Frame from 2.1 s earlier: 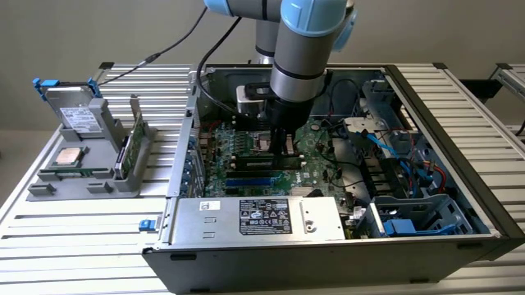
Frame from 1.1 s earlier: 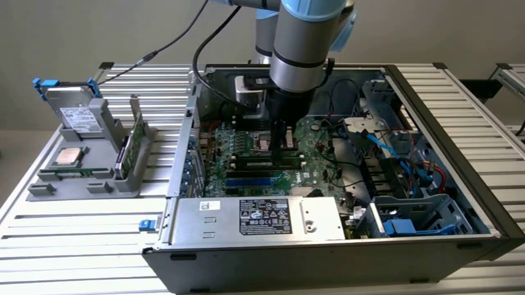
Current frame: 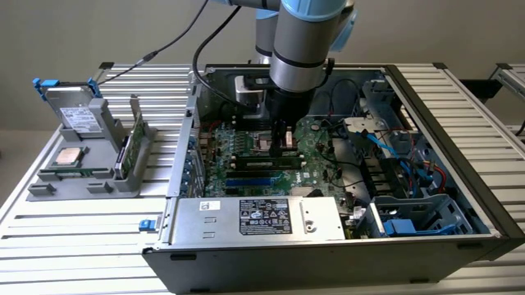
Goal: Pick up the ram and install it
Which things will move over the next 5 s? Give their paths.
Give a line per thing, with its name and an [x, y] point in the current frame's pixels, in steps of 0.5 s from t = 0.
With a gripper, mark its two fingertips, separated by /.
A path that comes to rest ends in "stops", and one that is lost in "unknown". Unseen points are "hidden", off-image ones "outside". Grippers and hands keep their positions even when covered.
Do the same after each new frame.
gripper: [275, 154]/[275, 154] [275, 154]/[275, 154] [275, 154]/[275, 154] [277, 154]/[277, 154] [284, 154]/[284, 154] [288, 154]/[288, 154] [288, 156]/[288, 156] stops

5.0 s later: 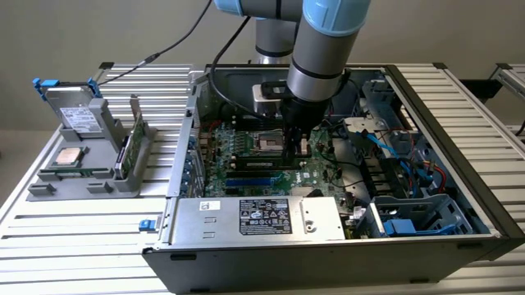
gripper: [287, 159]/[287, 159] [287, 159]/[287, 159] [287, 156]/[287, 156] [285, 156]/[285, 156] [281, 156]/[282, 156] [278, 156]/[278, 156] [274, 156]/[274, 156] [271, 156]/[271, 156] [268, 156]/[268, 156] stops

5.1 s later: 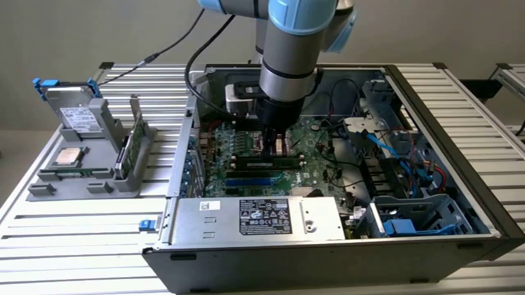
gripper: [267, 159]/[267, 159] [267, 160]/[267, 160] [266, 159]/[266, 159] [266, 156]/[266, 156] [270, 154]/[270, 154] [275, 154]/[275, 154] stops

